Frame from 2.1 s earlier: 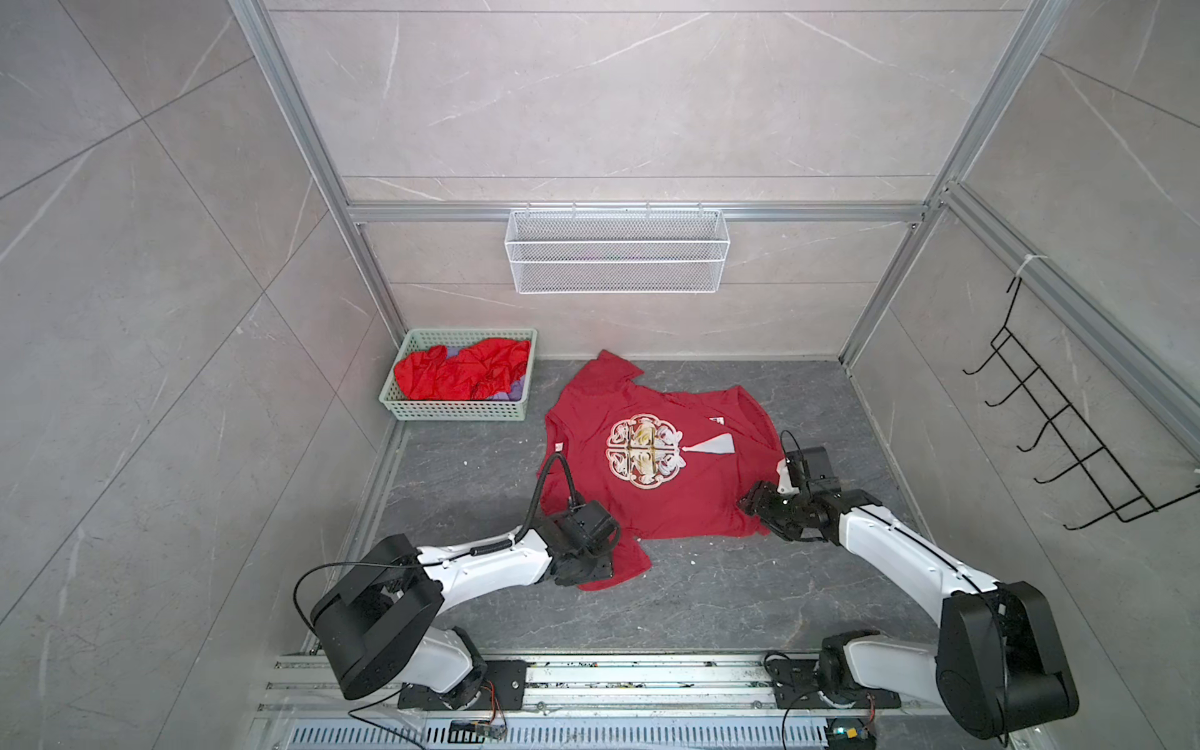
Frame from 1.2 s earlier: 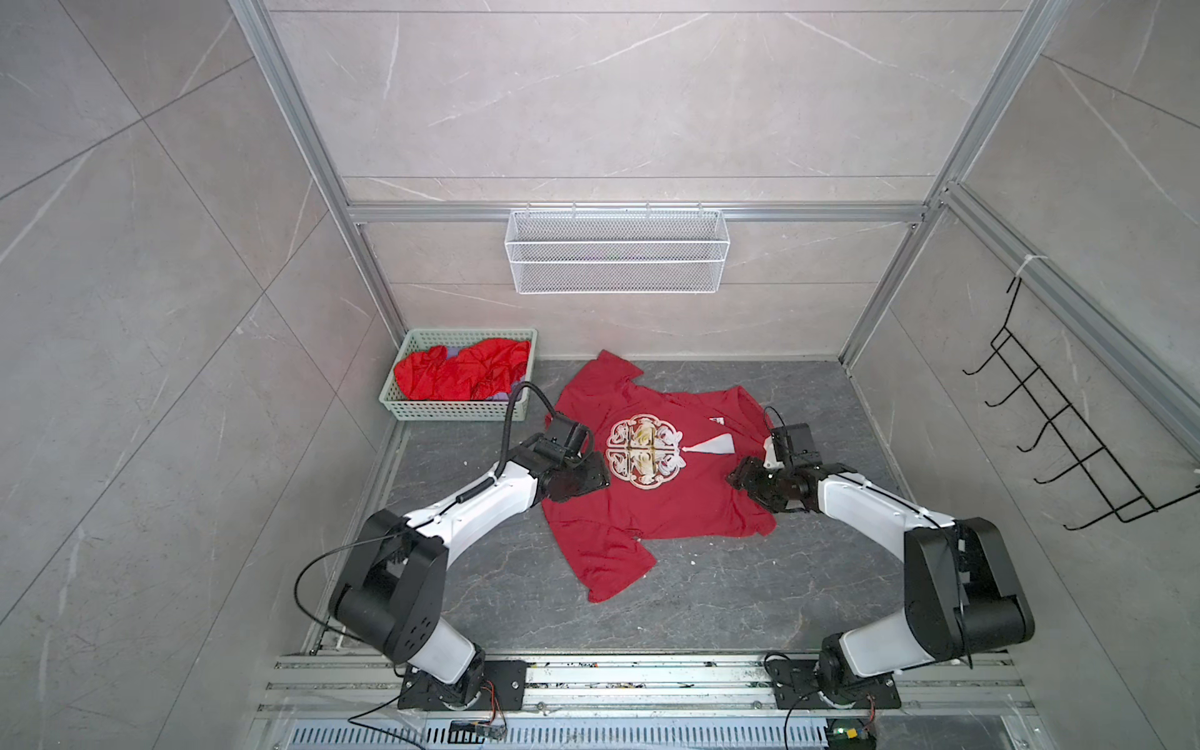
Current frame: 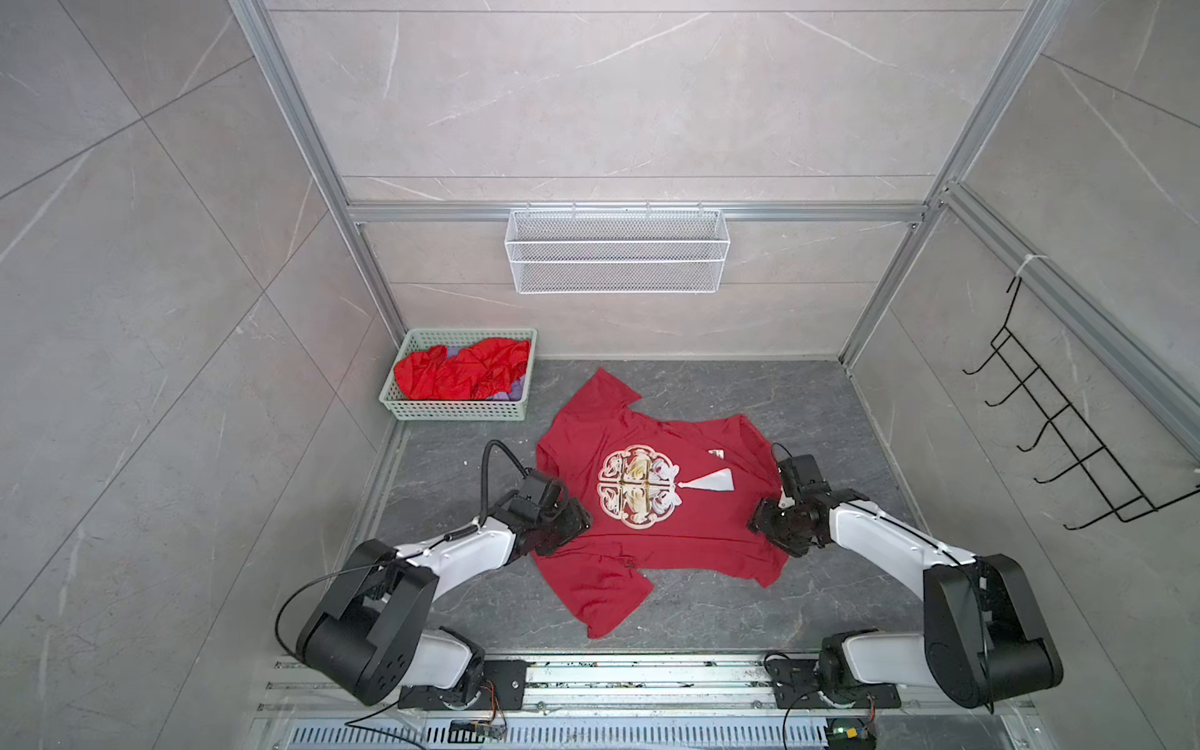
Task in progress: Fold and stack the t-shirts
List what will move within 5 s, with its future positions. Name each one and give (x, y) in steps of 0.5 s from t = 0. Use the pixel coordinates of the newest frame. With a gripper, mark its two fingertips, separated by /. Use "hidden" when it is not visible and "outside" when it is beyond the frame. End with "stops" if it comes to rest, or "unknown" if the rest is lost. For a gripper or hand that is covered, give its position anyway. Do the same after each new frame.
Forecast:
robot's left gripper: (566, 536)/(590, 520) (564, 481)/(594, 470) (572, 402)/(599, 401) (562, 391)/(587, 389) (558, 394)/(582, 391) (572, 388)/(593, 381) (583, 388)/(597, 383) (590, 388)/(591, 388) (581, 388)/(582, 388) (559, 401)/(560, 401) (549, 438)/(550, 438)
robot's right gripper: (748, 525)/(774, 541) (752, 486)/(778, 500) (732, 419)/(758, 431) (723, 412)/(748, 423) (717, 407)/(741, 419) (711, 409)/(733, 422) (705, 412)/(725, 425) (715, 419)/(717, 421) (729, 406)/(730, 406) (744, 424)/(745, 424) (753, 433)/(754, 434)

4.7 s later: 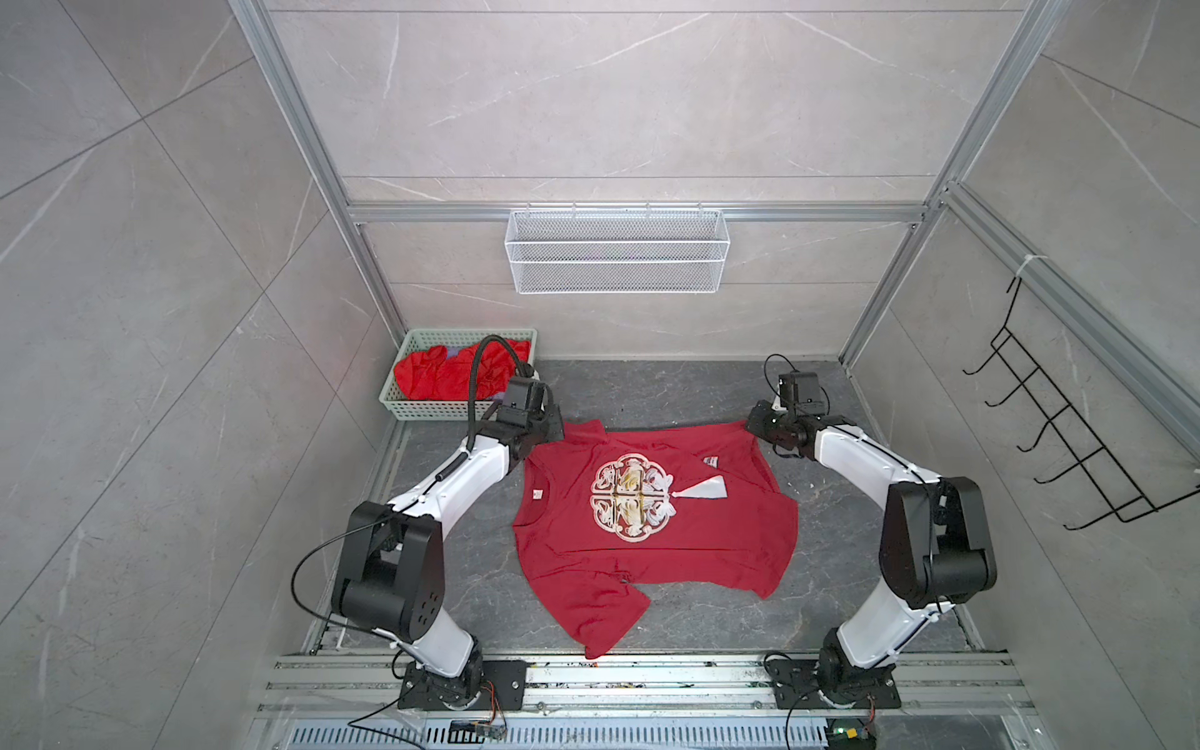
robot's left gripper: (549, 420)/(550, 420) (544, 457)/(545, 457) (546, 472)/(547, 472) (563, 409)/(564, 409) (553, 383)/(554, 383) (560, 382)/(561, 382) (548, 430)/(549, 430) (554, 465)/(556, 464) (544, 462)/(563, 458) (559, 476)/(575, 471) (567, 457)/(583, 450)
robot's right gripper: (754, 421)/(755, 421) (754, 440)/(755, 440) (754, 462)/(755, 463) (747, 419)/(748, 419) (750, 416)/(751, 417) (749, 415)/(749, 416) (748, 437)/(749, 437) (751, 452)/(755, 454) (755, 436)/(772, 448) (723, 445)/(737, 455) (720, 432)/(734, 442)

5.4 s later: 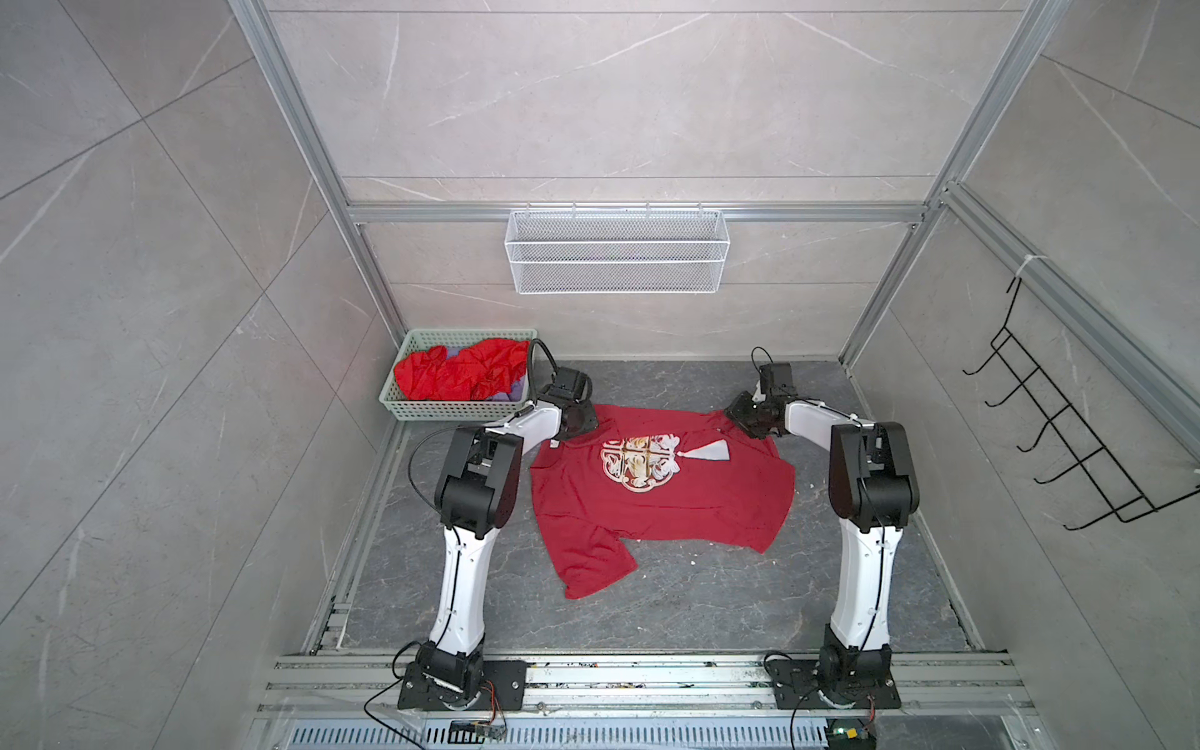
robot's left gripper: (575, 426)/(590, 421) (563, 415)/(581, 409) (536, 479)/(556, 471) (548, 496)/(567, 487) (551, 499)/(570, 490) (551, 500)/(570, 491) (552, 501)/(571, 493) (553, 502)/(572, 494) (554, 502)/(573, 494) (546, 503)/(565, 495) (553, 542)/(573, 532)
robot's right gripper: (724, 412)/(737, 422) (740, 397)/(757, 408) (756, 451)/(774, 463) (744, 420)/(753, 427) (744, 428)/(754, 435) (747, 429)/(748, 430) (752, 420)/(753, 421) (757, 408)/(758, 408) (762, 431)/(763, 432) (757, 447)/(775, 455) (765, 523)/(786, 541)

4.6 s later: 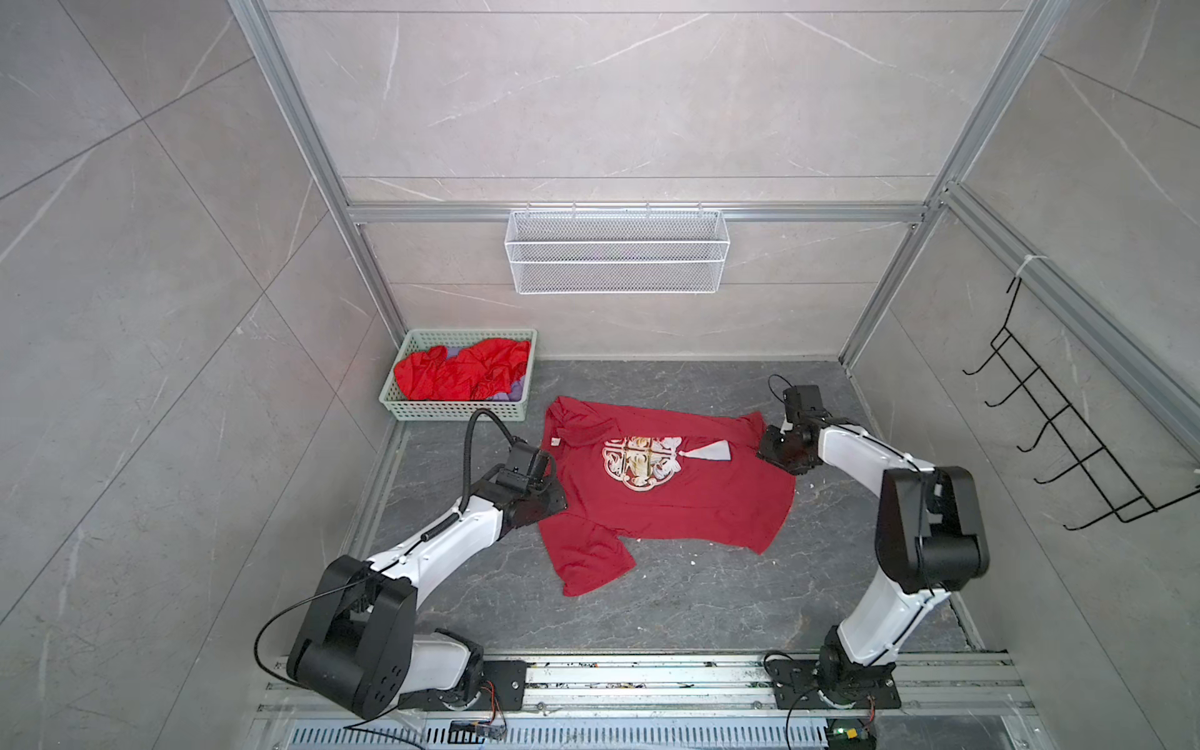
dark red printed t-shirt: (652, 482) (652, 482) (652, 482) (654, 482) (654, 479) (656, 463) (659, 456) stops
robot's left gripper: (544, 504)/(563, 495) (558, 551)/(578, 540) (565, 587)/(584, 574) (580, 576)/(581, 576) (569, 570)/(570, 570) (586, 472)/(587, 471) (576, 434)/(577, 434) (575, 426)/(576, 426) (560, 420)/(578, 411) (584, 450)/(602, 440) (586, 440)/(604, 430)
robot's right gripper: (758, 452)/(778, 461) (765, 528)/(786, 548) (747, 541)/(766, 562) (752, 544)/(754, 546) (764, 538)/(765, 538) (752, 484)/(752, 485) (748, 461)/(748, 461) (742, 446)/(749, 451) (740, 426)/(756, 439) (709, 409)/(725, 419) (709, 434)/(724, 444)

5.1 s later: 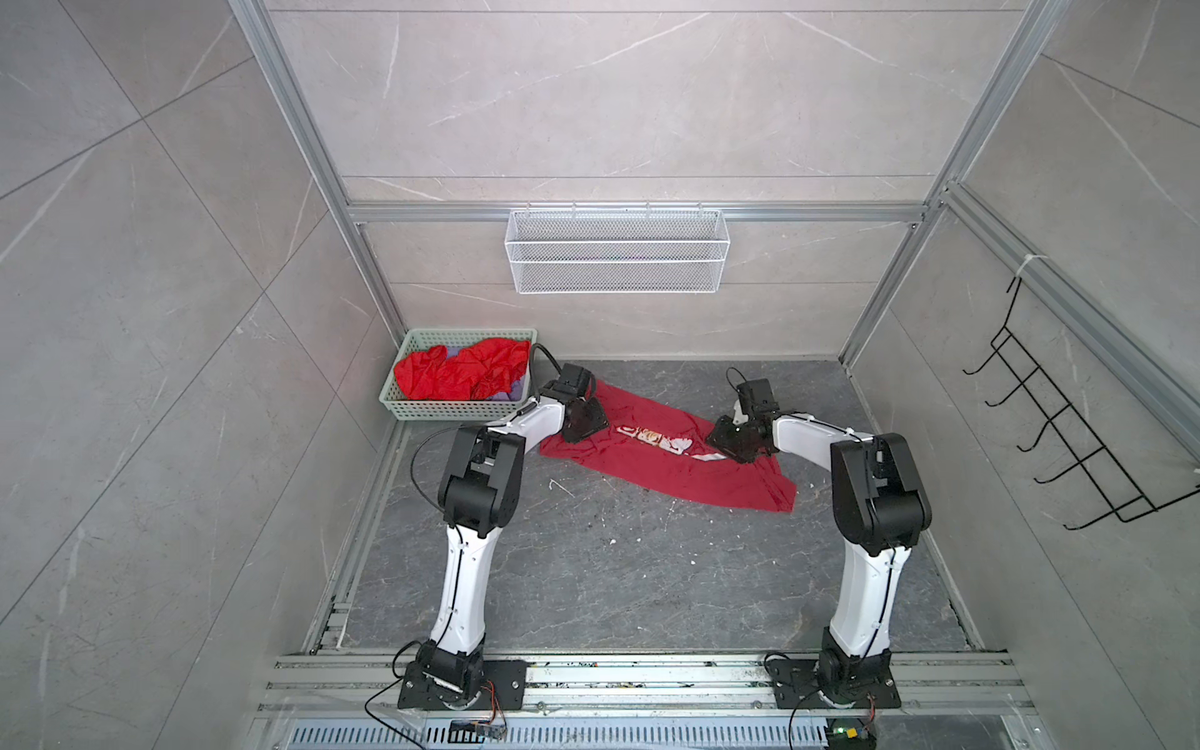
dark red printed t-shirt: (666, 450) (660, 486) (651, 503) (649, 506) (651, 494) (654, 478) stops
robot's left gripper: (590, 432)/(607, 423) (617, 410)/(633, 403) (623, 411)/(640, 404) (613, 417)/(631, 410) (616, 435)/(634, 427) (623, 416)/(639, 408) (623, 416)/(639, 407) (619, 413)/(636, 405) (597, 553)/(625, 544) (593, 588)/(617, 576) (618, 580)/(620, 579)
robot's right gripper: (705, 442)/(721, 451) (670, 505)/(686, 516) (667, 534)/(688, 547) (666, 530)/(689, 542) (664, 532)/(686, 545) (671, 502)/(690, 517) (678, 519)/(698, 534) (689, 495)/(713, 506) (699, 518)/(738, 533) (707, 556)/(735, 571) (702, 563)/(707, 566)

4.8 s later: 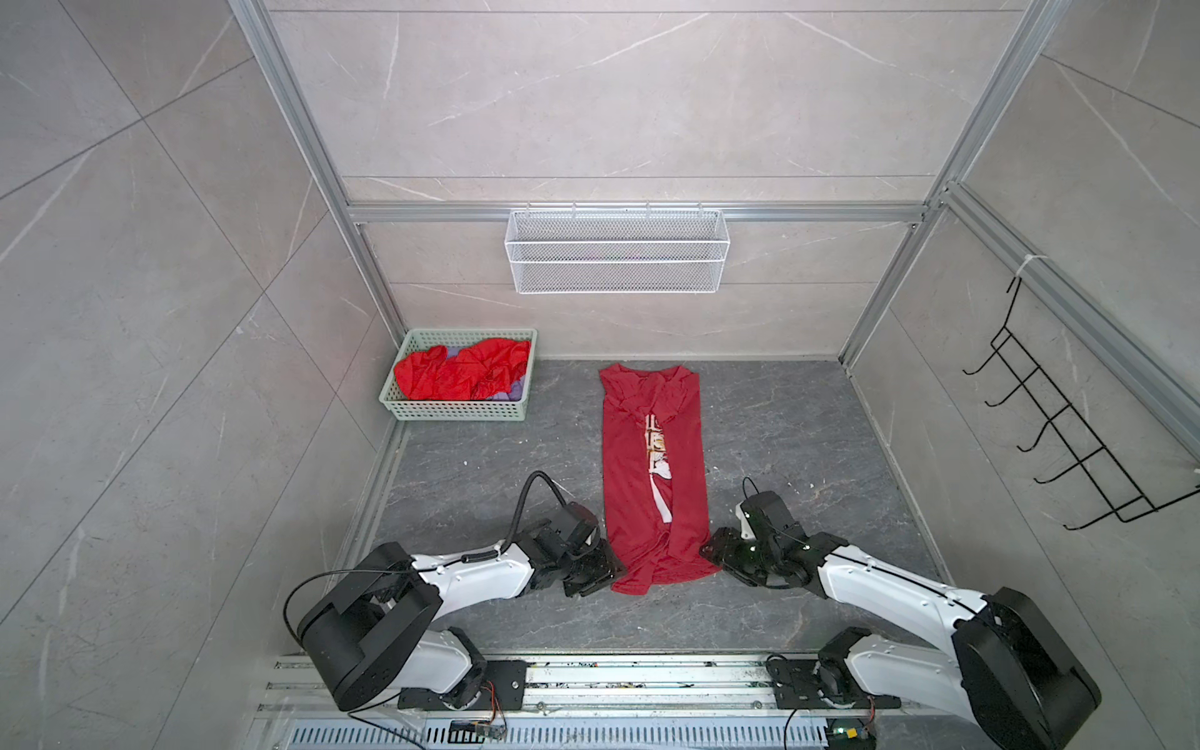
dark red printed t-shirt: (656, 480) (655, 480) (654, 469) (654, 445) (654, 439) (654, 437) stops
robot's left gripper: (611, 582)/(625, 573) (622, 585)/(623, 585) (643, 528)/(644, 527) (625, 467)/(625, 466) (622, 444)/(622, 444) (613, 446)/(623, 439) (588, 457)/(610, 444) (587, 529)/(608, 512) (612, 502)/(620, 493) (632, 471)/(632, 471) (636, 458)/(636, 457)
robot's right gripper: (700, 553)/(721, 566) (702, 572)/(703, 573) (690, 520)/(691, 520) (694, 474)/(695, 475) (694, 447)/(695, 448) (687, 439)/(701, 448) (701, 449)/(725, 463) (702, 509)/(722, 531) (688, 488)/(702, 512) (665, 489)/(676, 514) (667, 472)/(670, 499)

